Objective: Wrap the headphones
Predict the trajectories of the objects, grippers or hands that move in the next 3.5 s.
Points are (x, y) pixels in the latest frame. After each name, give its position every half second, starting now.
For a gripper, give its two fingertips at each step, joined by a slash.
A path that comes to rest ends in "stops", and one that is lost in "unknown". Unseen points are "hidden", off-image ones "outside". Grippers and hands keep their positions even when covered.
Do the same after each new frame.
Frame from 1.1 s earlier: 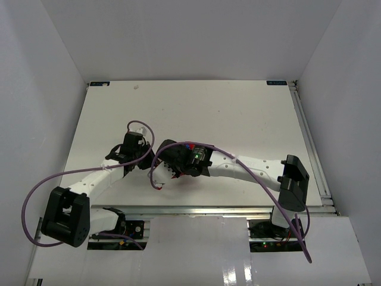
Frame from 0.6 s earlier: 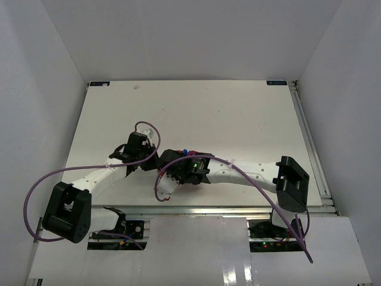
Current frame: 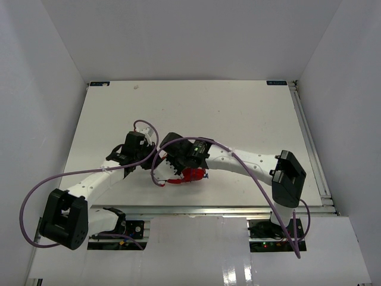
red headphones with blue cable: (182, 169) (183, 166) (187, 152) (189, 148) (191, 146) (191, 148) (190, 152) (190, 152)
robot's left gripper: (163, 164)/(164, 164) (162, 164)/(164, 164) (165, 151)/(167, 151) (172, 131)/(173, 130) (172, 130)/(174, 129) (170, 147)/(171, 147) (164, 146)/(177, 144) (154, 149)/(168, 151)
robot's right gripper: (180, 154)/(177, 150) (180, 151)/(173, 142) (200, 132)/(198, 118) (228, 162)/(230, 150) (229, 174)/(232, 163) (230, 177)/(234, 166) (231, 178)/(237, 163) (237, 157)/(250, 145)

